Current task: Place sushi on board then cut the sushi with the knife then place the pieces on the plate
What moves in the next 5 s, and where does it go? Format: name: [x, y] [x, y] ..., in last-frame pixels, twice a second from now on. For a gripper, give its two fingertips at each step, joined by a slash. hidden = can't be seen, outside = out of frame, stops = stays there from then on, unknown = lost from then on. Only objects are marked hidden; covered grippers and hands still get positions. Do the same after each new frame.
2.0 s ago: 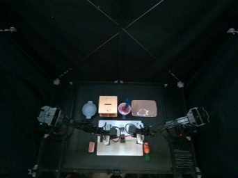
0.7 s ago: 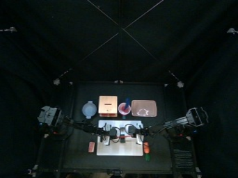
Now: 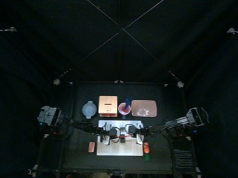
red toy knife: [125, 136] [125, 136] [125, 136] [125, 137] [125, 137] [124, 138] [124, 139] [124, 141] stops
left gripper: [118, 136]/[118, 138] [118, 136]/[118, 138] [118, 136]/[118, 138] [118, 136]/[118, 138] [118, 137]/[118, 138] [118, 138]/[118, 139] [118, 139]/[118, 140] [118, 141]/[117, 142] stops
right gripper: [130, 135]/[130, 136] [130, 135]/[130, 136] [130, 135]/[130, 137] [130, 135]/[130, 137] [130, 137]/[130, 138] [130, 137]/[130, 139] [129, 137]/[130, 139] [129, 139]/[130, 141] stops

